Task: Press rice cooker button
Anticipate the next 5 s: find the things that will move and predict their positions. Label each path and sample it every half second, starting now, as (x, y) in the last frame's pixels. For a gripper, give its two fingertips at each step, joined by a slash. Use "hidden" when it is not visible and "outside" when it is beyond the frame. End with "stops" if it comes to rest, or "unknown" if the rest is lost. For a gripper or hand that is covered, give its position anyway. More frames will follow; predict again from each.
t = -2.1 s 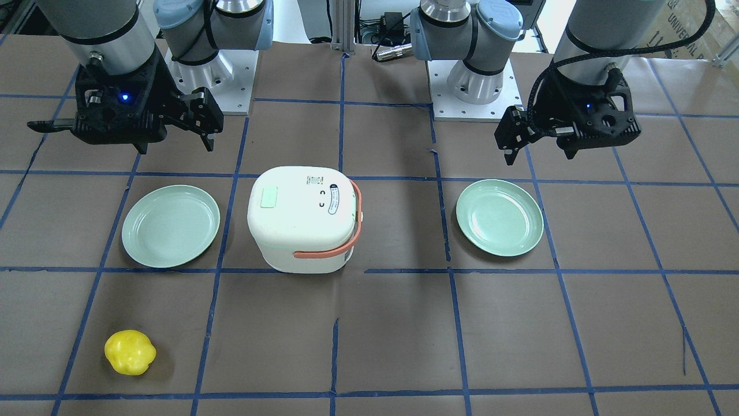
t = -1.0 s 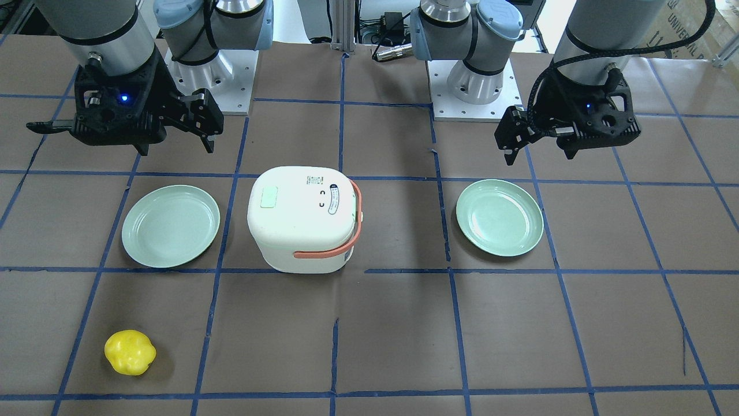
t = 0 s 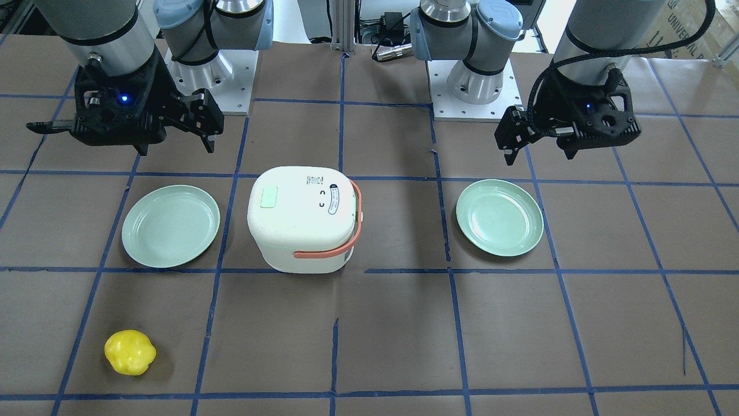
robot's right gripper: (209, 149)/(149, 151) (211, 149)/(153, 151) (212, 149)/(155, 150) (212, 150)/(153, 151) (213, 151)/(153, 152) (211, 151)/(150, 152) (211, 152)/(154, 152) (222, 150)/(173, 150) (247, 163)/(241, 163) (257, 186)/(256, 186) (267, 198)/(266, 198)

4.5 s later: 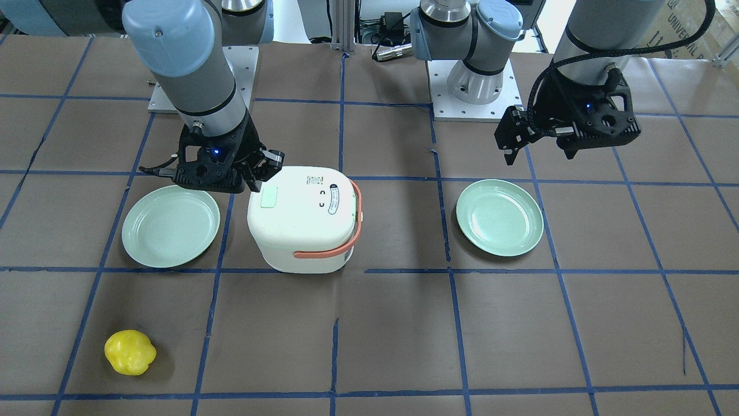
robot's right gripper: (257, 187)/(257, 187) (267, 199)/(267, 198) (266, 201)/(266, 201) (265, 198)/(265, 198) (266, 201)/(266, 201) (267, 202)/(266, 202) (267, 200)/(265, 200) (253, 171)/(240, 171) (215, 163)/(164, 163) (209, 161)/(146, 161) (209, 161)/(146, 160)

